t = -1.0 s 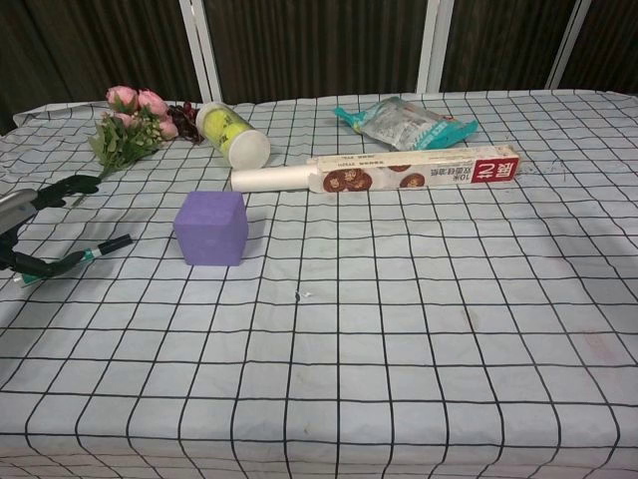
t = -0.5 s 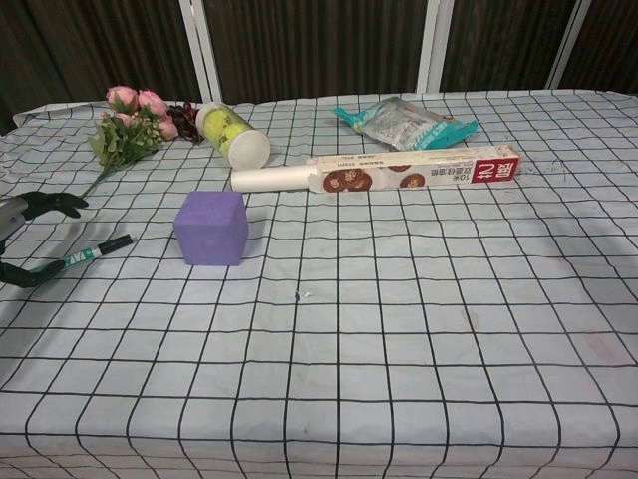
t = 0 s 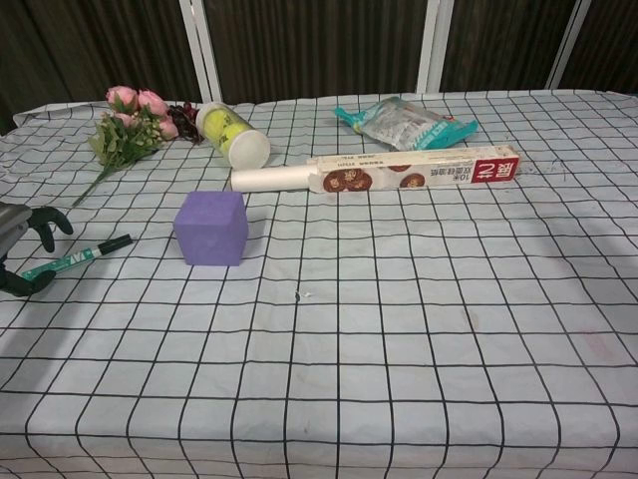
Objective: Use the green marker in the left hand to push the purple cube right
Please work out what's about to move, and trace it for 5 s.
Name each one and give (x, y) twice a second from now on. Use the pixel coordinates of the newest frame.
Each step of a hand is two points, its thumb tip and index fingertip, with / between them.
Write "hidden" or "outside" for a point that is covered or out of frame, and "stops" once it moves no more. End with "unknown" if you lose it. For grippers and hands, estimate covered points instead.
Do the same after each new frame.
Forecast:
green marker with black cap: (75, 259) (75, 261) (71, 257) (73, 237) (81, 217) (134, 227) (180, 228) (215, 234) (238, 235) (108, 235) (112, 238)
purple cube: (211, 229) (211, 229) (211, 229) (211, 229) (211, 229) (211, 229) (257, 230) (301, 233) (335, 235) stops
five-fingered robot hand: (53, 273)/(50, 249) (58, 279)/(45, 263) (54, 276)/(36, 264) (54, 255)/(36, 243) (62, 231)/(51, 216) (112, 237)/(104, 222) (158, 239)/(149, 224) (193, 244)/(185, 228) (215, 244)/(207, 228) (89, 246)/(79, 232) (81, 249)/(102, 206)

